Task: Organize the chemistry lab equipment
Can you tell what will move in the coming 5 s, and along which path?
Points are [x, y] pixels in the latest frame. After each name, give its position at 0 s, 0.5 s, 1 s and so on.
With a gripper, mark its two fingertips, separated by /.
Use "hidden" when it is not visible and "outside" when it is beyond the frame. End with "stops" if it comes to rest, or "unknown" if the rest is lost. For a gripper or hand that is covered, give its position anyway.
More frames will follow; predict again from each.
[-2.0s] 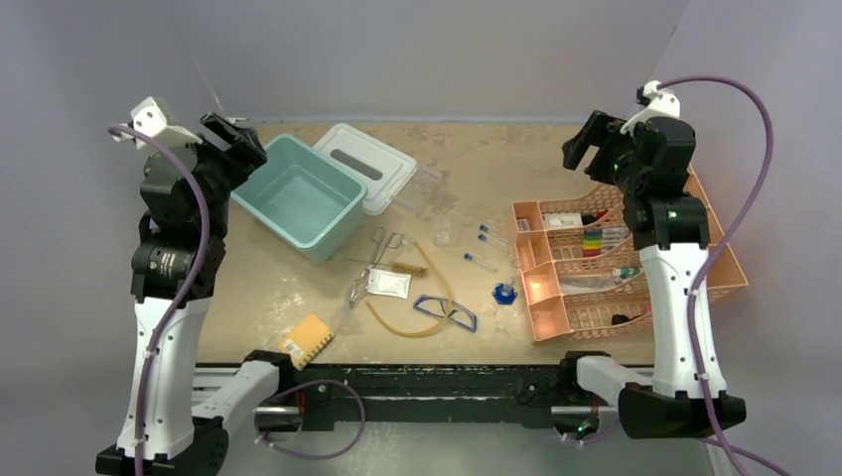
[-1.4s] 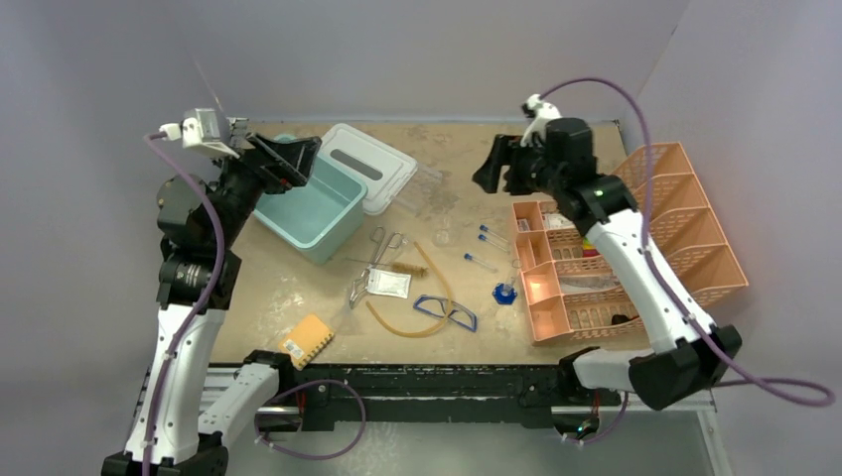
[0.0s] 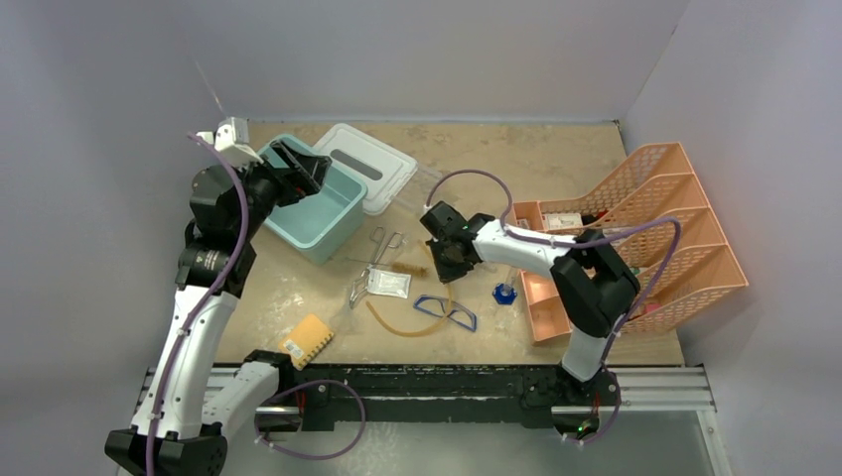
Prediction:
tan rubber tubing: [424, 305] [426, 216] [363, 123] [347, 126] [335, 168] [334, 175] hidden hidden [325, 201] stops
robot's left gripper: [297, 167]/[328, 158] [256, 164]/[291, 144] [204, 150]/[242, 120] [219, 157]/[255, 127] [275, 160]/[300, 131] [304, 155]/[317, 140] [313, 149]/[315, 146] [297, 161]/[298, 159] [305, 180]/[307, 178] [287, 166]/[299, 152] [319, 142]/[335, 133]
robot's right gripper: [444, 280]/[444, 280] [418, 197]/[418, 197] [364, 96]/[364, 96] [328, 108]/[328, 108] [324, 151]/[324, 151] [323, 167]/[323, 167] [321, 168]/[321, 168] [335, 157]/[351, 143] [371, 148]/[390, 133] [387, 151]/[408, 138] [416, 198]/[438, 187]

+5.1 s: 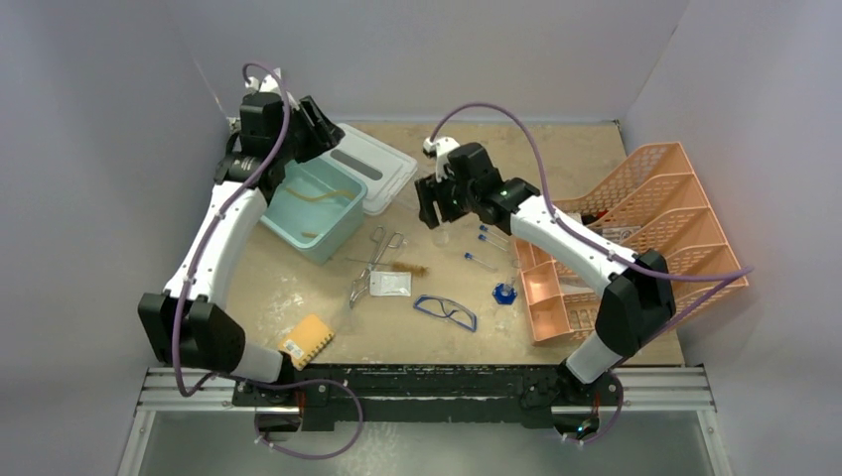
blue safety glasses: [445, 312] [445, 312] [445, 312] [439, 304] [429, 285] [423, 258] [421, 237] [417, 216] [378, 186] [312, 171] [308, 189]
robot's left gripper: [324, 140]/[341, 132] [325, 159]/[343, 151] [326, 164]/[344, 155] [320, 170]/[339, 161] [329, 190]/[345, 178] [372, 227]/[388, 215] [404, 215]/[409, 211] [407, 202]/[409, 201] [362, 153]/[363, 152] [283, 160]/[284, 158] [286, 187]/[287, 186]
robot's right gripper: [421, 215]/[443, 203] [431, 298]/[454, 278] [439, 320]/[458, 301] [441, 307]/[453, 298] [427, 290]/[438, 286] [422, 261]/[433, 259] [417, 242]/[427, 241] [409, 229]/[433, 228] [429, 171]/[458, 167] [429, 174]/[459, 170] [430, 168]/[460, 163]

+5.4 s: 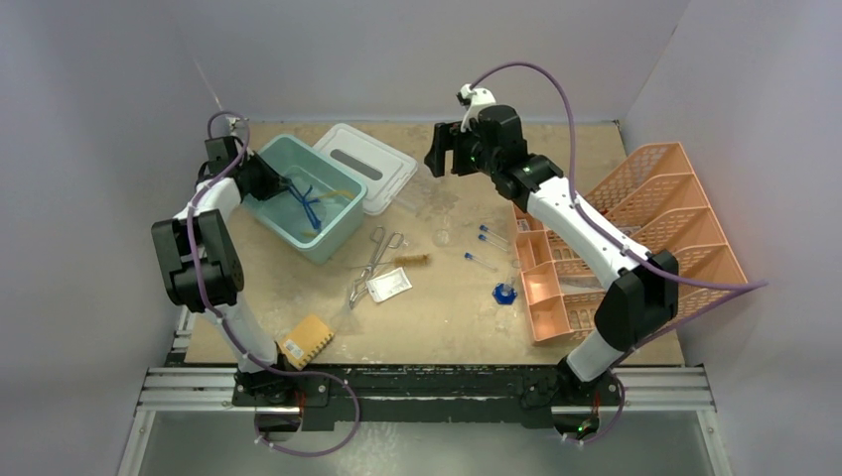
robot's left gripper: [289, 185]/[290, 183] [279, 184]/[287, 177] [278, 168]/[287, 160] [342, 163]/[368, 159] [371, 243]/[392, 247] [378, 257]/[388, 265] [388, 259]/[393, 265] stops
robot's right gripper: [428, 159]/[458, 152] [436, 147]/[466, 141] [435, 154]/[464, 148] [439, 176]/[466, 175] [459, 212]/[485, 221] [466, 219]/[491, 230] [470, 217]/[496, 228] [470, 213]/[496, 223] stops

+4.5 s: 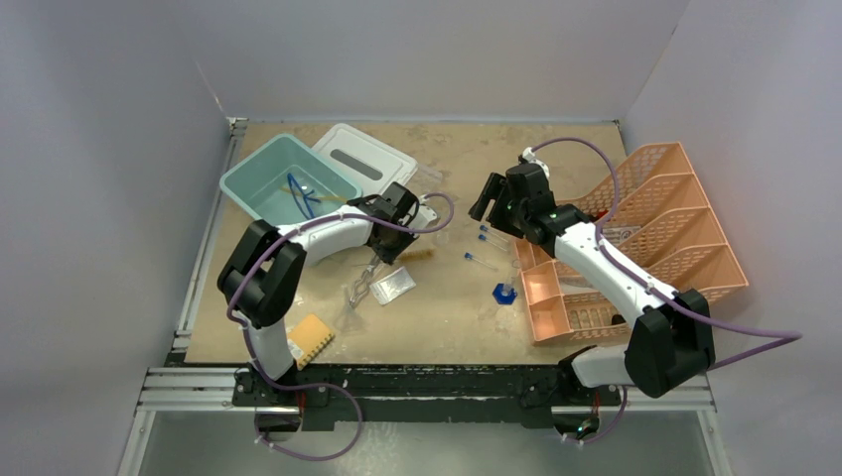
brown test tube brush: [414, 255] [414, 255] [408, 247] [409, 252] [410, 263] [410, 264] [411, 254] [412, 237] hidden hidden hidden
thin metal spatula: [375, 267] [375, 267] [379, 264] [380, 263] [383, 261] [384, 260] hidden [391, 256] stops
robot's left gripper: [392, 258]/[394, 260] [392, 257]/[394, 260] [392, 256]/[393, 257] [397, 250]/[398, 251] [396, 244]/[400, 248] [390, 260]/[398, 267] [393, 267]/[396, 271] [397, 256]/[397, 257] [355, 182]/[356, 182] [280, 166]/[281, 165] [281, 198]/[282, 197]
robot's right gripper: [472, 211]/[498, 222] [473, 210]/[499, 221] [474, 209]/[500, 220] [482, 201]/[508, 212] [470, 201]/[495, 211] [474, 206]/[499, 217] [478, 206]/[503, 217] [479, 206]/[504, 217] [476, 201]/[501, 211] [476, 198]/[503, 205] [483, 187]/[513, 190]

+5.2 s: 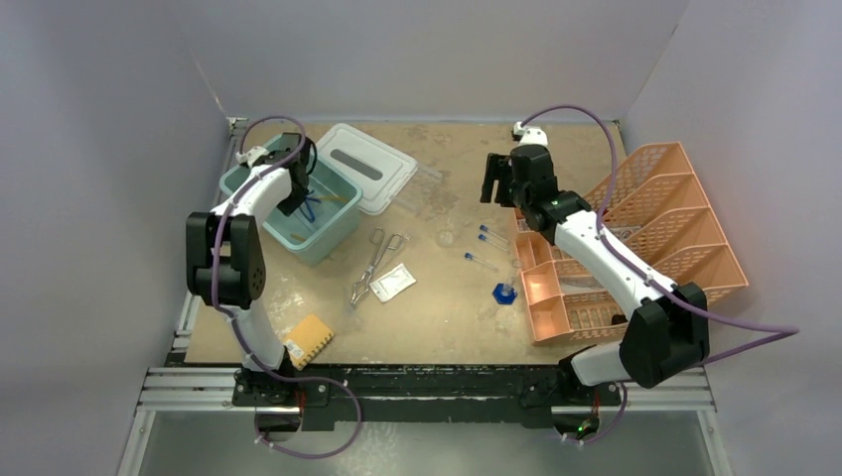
thin metal spatula: [391, 256] [391, 256] [391, 256] [391, 256] [389, 259] [386, 261] [382, 246] [355, 211] [297, 198] [296, 215] [296, 218]
robot's left gripper: [286, 210]/[287, 209] [280, 208]/[287, 202] [350, 180]/[363, 177] [391, 233]/[407, 237] [390, 254]/[400, 259] [392, 255]/[393, 256] [393, 239]/[395, 240] [371, 170]/[373, 170] [286, 171]/[288, 170] [284, 212]/[286, 212] [280, 223]/[283, 222]
robot's right gripper: [485, 186]/[515, 188] [480, 186]/[510, 187] [473, 189]/[501, 192] [474, 204]/[500, 212] [476, 203]/[502, 212] [476, 205]/[501, 214] [477, 201]/[503, 211] [478, 192]/[504, 202] [481, 187]/[508, 195] [486, 184]/[514, 190] [490, 182]/[518, 188]

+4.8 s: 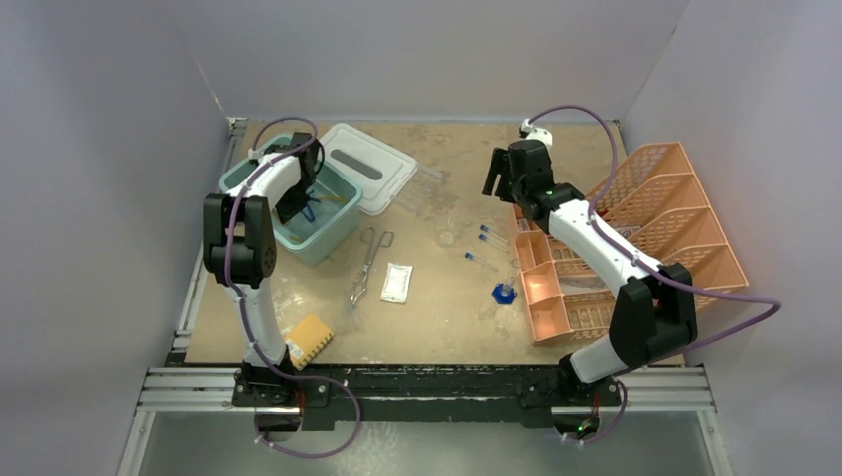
robot's left gripper: [283, 220]/[284, 219] [276, 223]/[283, 218] [280, 169]/[296, 159] [358, 198]/[379, 198] [345, 273]/[368, 273] [339, 309]/[357, 306] [345, 312]/[354, 310] [342, 314]/[348, 313] [341, 313]/[344, 313] [361, 283]/[363, 283] [350, 201]/[353, 201]
robot's right gripper: [489, 182]/[518, 188] [490, 182]/[518, 188] [488, 177]/[516, 183] [477, 189]/[503, 195] [474, 208]/[498, 216] stops

